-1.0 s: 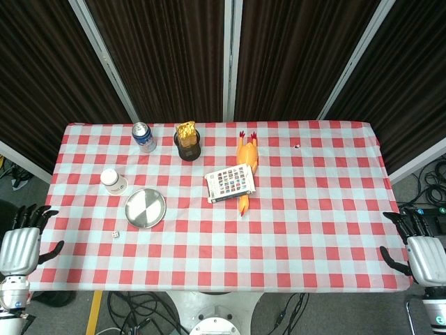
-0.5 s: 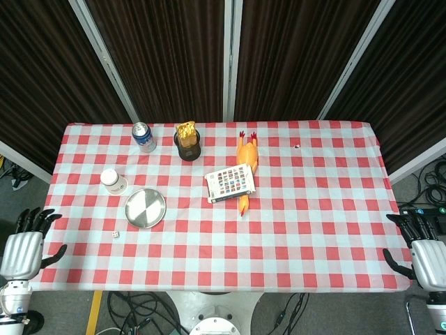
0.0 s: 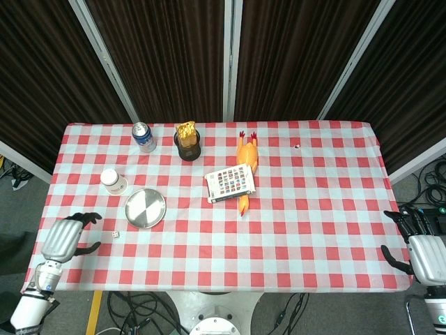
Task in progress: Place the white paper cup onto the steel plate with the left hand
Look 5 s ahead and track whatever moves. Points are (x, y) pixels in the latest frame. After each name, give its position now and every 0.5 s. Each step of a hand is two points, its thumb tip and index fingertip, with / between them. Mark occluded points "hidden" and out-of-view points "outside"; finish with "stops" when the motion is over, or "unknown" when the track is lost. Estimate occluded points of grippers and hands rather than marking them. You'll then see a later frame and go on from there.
white paper cup: (114, 181) (114, 181) (114, 181) (114, 181) (114, 181) (114, 181) (114, 181) (117, 182) (117, 183) (132, 190) (142, 205)
small white die: (116, 234) (116, 234) (116, 234) (119, 230) (142, 210) (143, 211) (143, 211) (143, 211) (143, 211) (143, 211) hidden
left robot hand: (100, 243)/(101, 218) (120, 243)/(121, 225) (116, 239)/(116, 228) (121, 234)/(120, 226) (142, 215)/(142, 206) (136, 213)/(137, 192) (106, 199)/(99, 181) (119, 191)/(112, 170) (122, 186)/(116, 171) (136, 195)/(134, 179) (149, 214)/(151, 197)

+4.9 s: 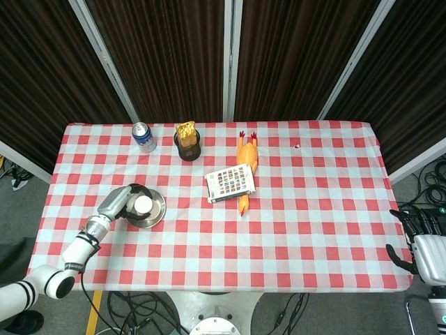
white paper cup: (143, 205) (140, 202) (144, 206) (135, 198) (141, 202) (141, 204) (135, 197) (138, 200) (137, 200) (138, 200) (134, 194)
left robot hand: (150, 214)/(152, 198) (147, 211)/(148, 195) (150, 216)/(152, 199) (139, 202)/(139, 187) (145, 207)/(146, 192) (150, 212)/(151, 196) (140, 201)/(139, 186) (145, 207)/(146, 191) (146, 207)/(146, 193) (147, 206)/(146, 192) (142, 199)/(141, 186)

